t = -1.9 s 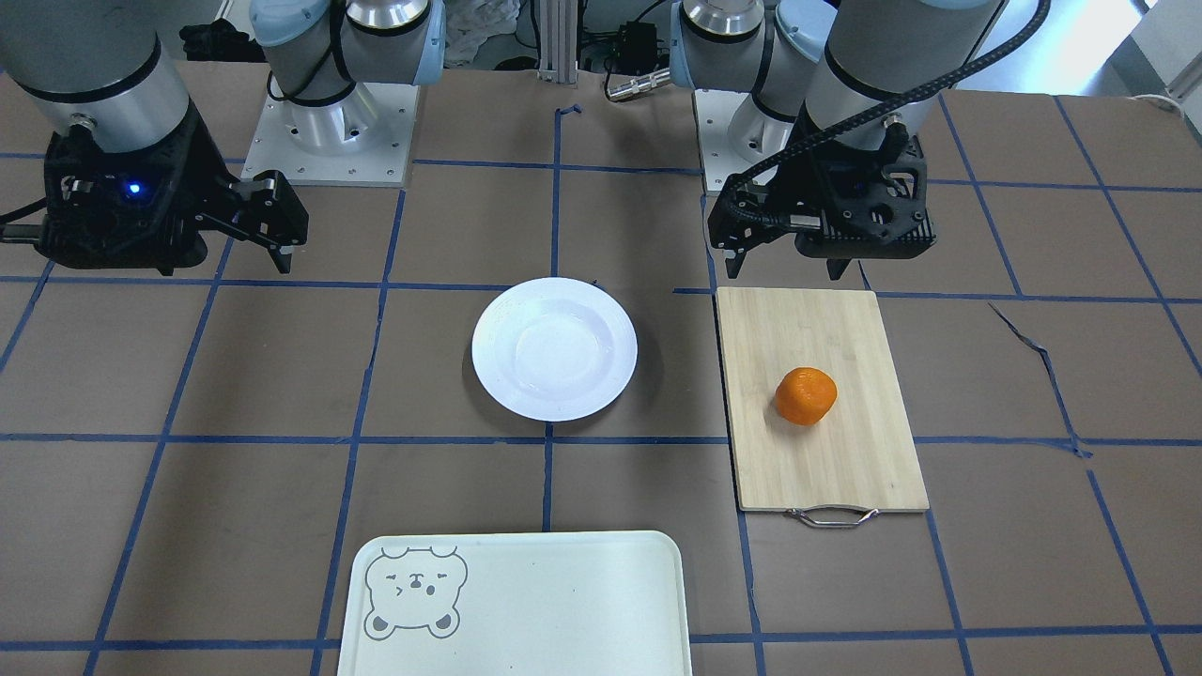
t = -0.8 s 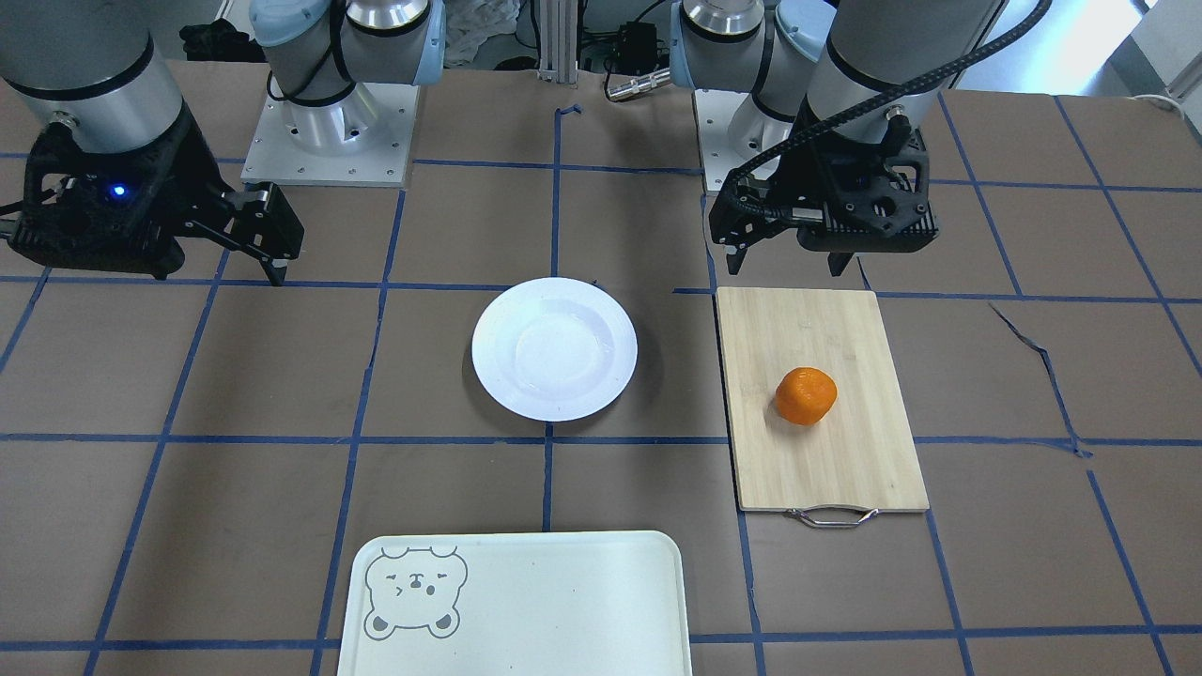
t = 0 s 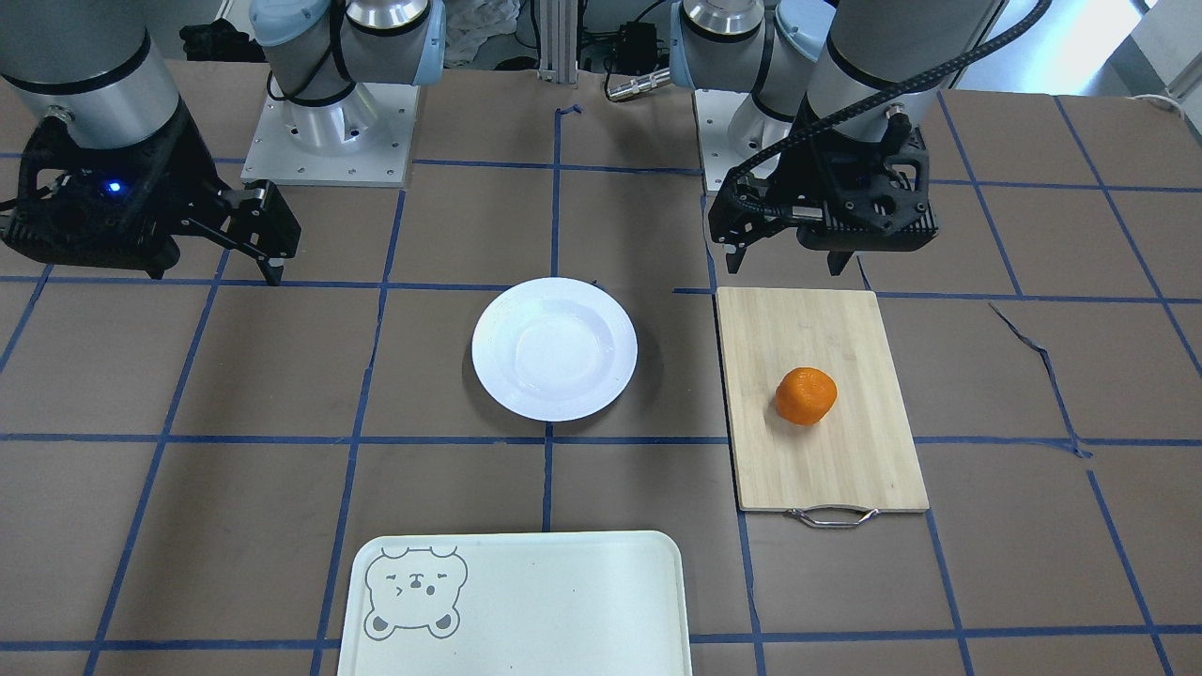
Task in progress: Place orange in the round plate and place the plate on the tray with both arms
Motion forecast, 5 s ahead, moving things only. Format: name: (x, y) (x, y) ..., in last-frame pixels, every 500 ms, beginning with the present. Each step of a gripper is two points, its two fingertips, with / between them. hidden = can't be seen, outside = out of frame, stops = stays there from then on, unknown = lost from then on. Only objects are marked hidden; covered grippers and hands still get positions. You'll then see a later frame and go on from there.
orange: (806, 394) (806, 394) (805, 394) (804, 393) (803, 393) (765, 380) (663, 347) (614, 334) (586, 329) (558, 324) (550, 323)
robot's left gripper: (830, 263)/(737, 262) (841, 272)/(750, 274) (855, 347)/(777, 353) (841, 385)/(772, 386) (823, 387)/(773, 384) (819, 381)/(768, 378) (689, 328)/(638, 330) (583, 300)/(535, 302) (583, 313)/(525, 316) (633, 324)/(562, 328) (688, 269)/(603, 267)
robot's right gripper: (277, 282)/(170, 276) (276, 284)/(170, 277) (274, 290)/(168, 283) (270, 298)/(162, 291) (271, 299)/(164, 292) (272, 299)/(165, 292) (273, 300)/(165, 293) (274, 300)/(167, 294) (271, 303)/(164, 296) (236, 295)/(123, 283) (291, 313)/(189, 308)

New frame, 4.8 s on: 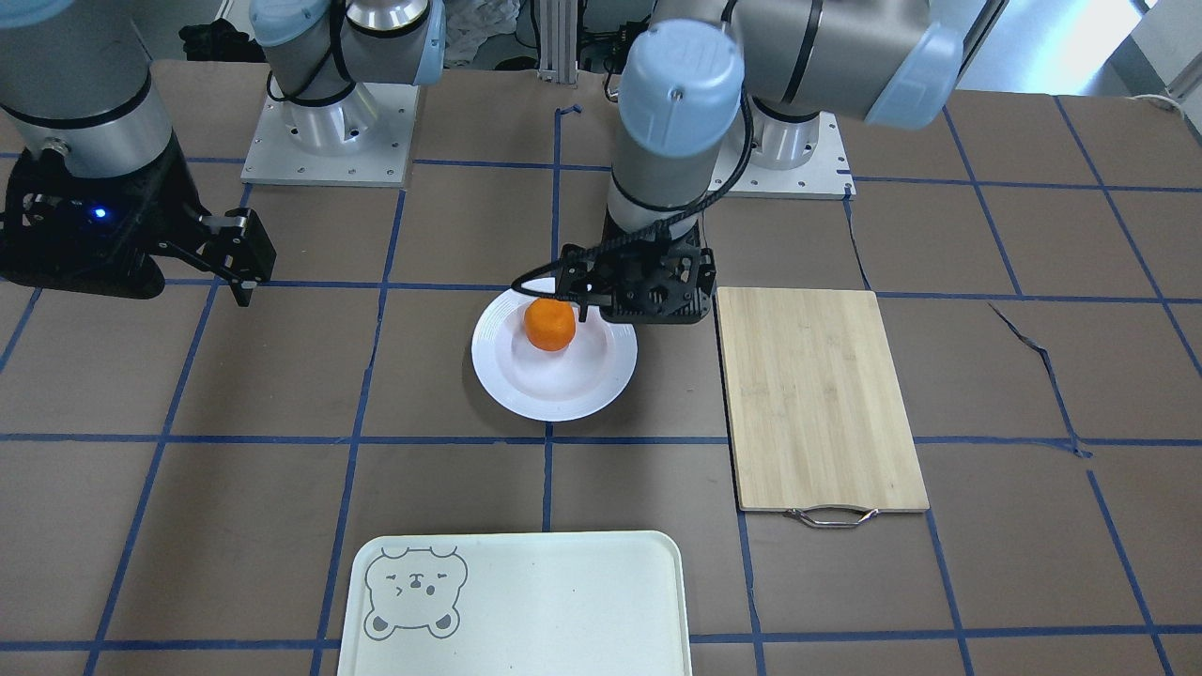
orange: (550, 323) (550, 323) (550, 323) (550, 323) (550, 323) (550, 323) (560, 332) (577, 349) (594, 365) (582, 428) (563, 502)
round white plate: (554, 349) (554, 349) (554, 349) (554, 349) (554, 349) (554, 349) (557, 353) (561, 361) (566, 369) (559, 422) (548, 485)
robot's left gripper: (668, 308)/(588, 307) (712, 237)/(624, 236) (807, 251)/(717, 251) (856, 252)/(766, 251) (856, 251)/(766, 250) (855, 248)/(764, 246) (855, 239)/(765, 237) (863, 231)/(773, 230) (860, 226)/(768, 224) stops
robot's right gripper: (250, 302)/(140, 291) (343, 329)/(254, 329) (406, 357)/(333, 363) (477, 349)/(420, 362) (505, 365)/(454, 381) (532, 358)/(484, 377) (537, 356)/(491, 375) (529, 369)/(509, 377) (521, 383)/(516, 385) (518, 399)/(514, 402) (495, 452)/(492, 454)

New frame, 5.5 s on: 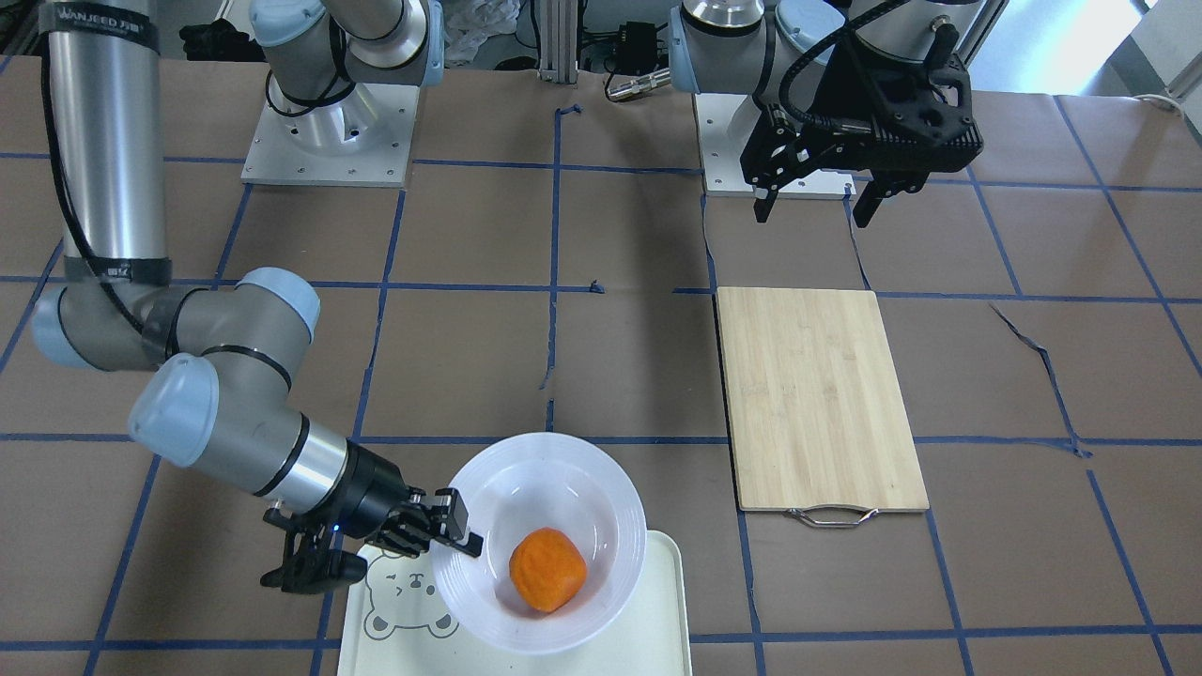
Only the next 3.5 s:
orange: (547, 569) (550, 598) (553, 628) (556, 657) stops
round white plate: (539, 543) (538, 569) (536, 595) (535, 622) stops
robot's right gripper: (482, 547)/(477, 548) (468, 638)/(464, 639) (469, 648)/(463, 648) (463, 651)/(407, 654) (400, 578)/(323, 575) (350, 415)/(262, 406) (336, 295)/(245, 282) (329, 271)/(237, 256)

